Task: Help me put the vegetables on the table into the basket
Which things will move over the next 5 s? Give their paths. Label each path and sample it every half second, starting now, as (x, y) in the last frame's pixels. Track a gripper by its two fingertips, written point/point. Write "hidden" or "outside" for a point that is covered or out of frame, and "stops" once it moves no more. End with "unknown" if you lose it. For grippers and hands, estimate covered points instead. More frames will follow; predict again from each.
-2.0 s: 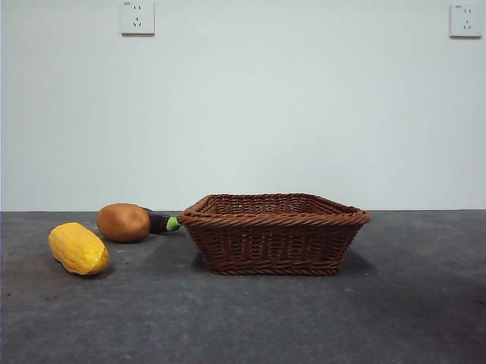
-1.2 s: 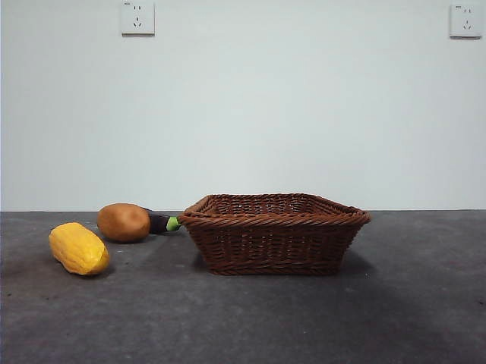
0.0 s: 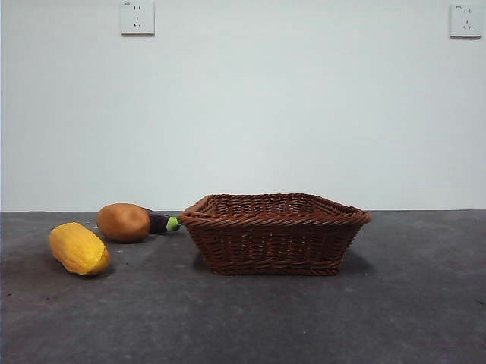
brown wicker basket: (274, 234) (274, 234) (274, 234) (274, 234) (282, 234) (291, 227) (333, 77) (342, 70) (342, 72) (345, 75) (321, 155)
yellow corn cob: (79, 248) (79, 248) (79, 248) (79, 248) (79, 248) (79, 248) (79, 248) (79, 248) (79, 248) (65, 240) (96, 46)
left gripper: outside outside outside outside outside outside (2, 46)/(32, 27) (42, 157)/(114, 137) (32, 238)/(112, 226) (44, 239)/(93, 246) (71, 38)/(132, 41)
right gripper: outside outside (379, 59)/(441, 100) (322, 162)/(381, 186) (312, 211)/(338, 217) (314, 208)/(323, 208) (350, 51)/(359, 51) (359, 41)/(368, 41) (360, 47)/(368, 46) (363, 50)/(371, 50) (337, 130)/(345, 129)

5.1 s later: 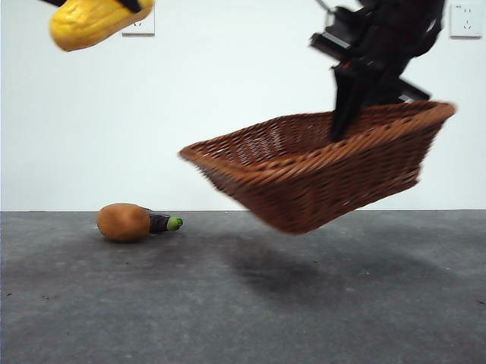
brown wicker basket: (317, 166) (267, 182) (258, 177) (288, 151) (338, 106) (345, 98) (345, 98) (342, 99) (336, 125) (305, 163) (312, 165)
yellow corn cob: (101, 19) (223, 135) (257, 152) hidden hidden (366, 96) (368, 95) (365, 96) (366, 111) hidden hidden
brown potato: (123, 222) (123, 222) (123, 222) (123, 222) (123, 222) (123, 221) (122, 221) (115, 208) (134, 136) (256, 48) (278, 146)
left gripper: (74, 11)/(138, 12) (214, 128)/(257, 138) (246, 154)/(288, 151) (184, 135)/(229, 119) (81, 127)/(132, 117) (91, 185)/(142, 177) (97, 224)/(146, 214) (95, 217)/(139, 211) (116, 139)/(161, 137) (237, 52)/(288, 44) (261, 146)/(304, 149)
right gripper: (333, 141)/(342, 140) (289, 152)/(298, 151) (283, 146)/(292, 144) (309, 123)/(317, 122) (353, 82)/(361, 81) (359, 72)/(367, 72) (357, 71)/(365, 70) (354, 73)/(362, 72) (348, 99)/(357, 98) (320, 138)/(328, 137) (325, 141)/(333, 140)

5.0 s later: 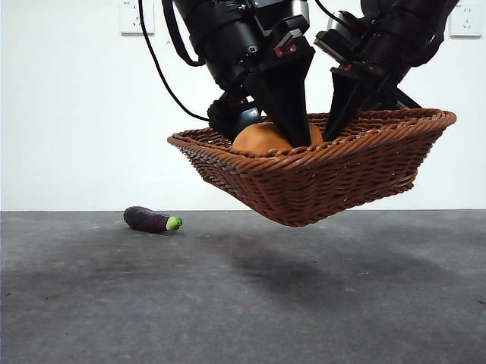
brown wicker basket: (311, 165) (319, 165) (335, 161) (338, 160) (335, 155) (332, 153) (335, 160) (300, 154) (209, 143) (180, 146) (185, 142)
yellow corn cob: hidden (338, 162) hidden (358, 158) hidden hidden (363, 155) hidden (171, 136) (172, 148) (177, 141)
brown potato: (278, 146) (278, 146) (296, 142) (300, 139) (299, 132) (297, 130) (301, 139) (258, 133) (163, 111) (134, 117) (139, 114)
purple eggplant with green stem: (152, 220) (152, 220) (152, 220) (152, 220) (152, 220) (151, 217) (151, 153) hidden (207, 59) (198, 97) (196, 113)
left gripper: (262, 149)/(305, 153) (236, 76)/(275, 47) (121, 107)/(165, 91) (129, 186)/(172, 174) (129, 226)/(167, 215) (138, 224)/(162, 213) (141, 152)/(164, 150) outside (207, 76)/(213, 42) (182, 112)/(211, 83) (176, 95)/(215, 66)
right gripper: (324, 141)/(333, 140) (332, 141)/(341, 140) (347, 137)/(356, 137) (348, 137)/(356, 136) (344, 131)/(352, 131) (341, 130)/(349, 129) (345, 135)/(354, 135) (319, 125)/(328, 124) (252, 105)/(261, 105) (230, 103)/(239, 102) (234, 101)/(243, 100)

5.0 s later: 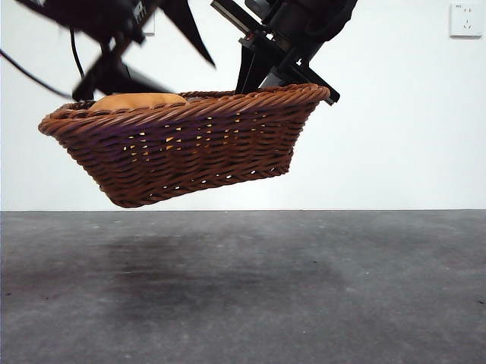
brown wicker basket: (184, 143) (209, 101) (302, 15) (402, 116) (415, 207) (419, 240) stops
yellow corn cob: (176, 143) (205, 95) (299, 11) (408, 115) (421, 193) hidden hidden hidden hidden hidden hidden
brown potato: (138, 116) (162, 74) hidden (361, 102) (376, 189) (391, 218) stops
purple eggplant with green stem: (196, 113) hidden hidden hidden (378, 192) (389, 222) stops
right gripper: (233, 102)/(242, 102) (254, 67)/(264, 67) outside (429, 91)/(437, 91) (437, 188)/(445, 188) (447, 218)/(465, 222) (433, 164)/(484, 187) (465, 52)/(484, 80) outside outside outside

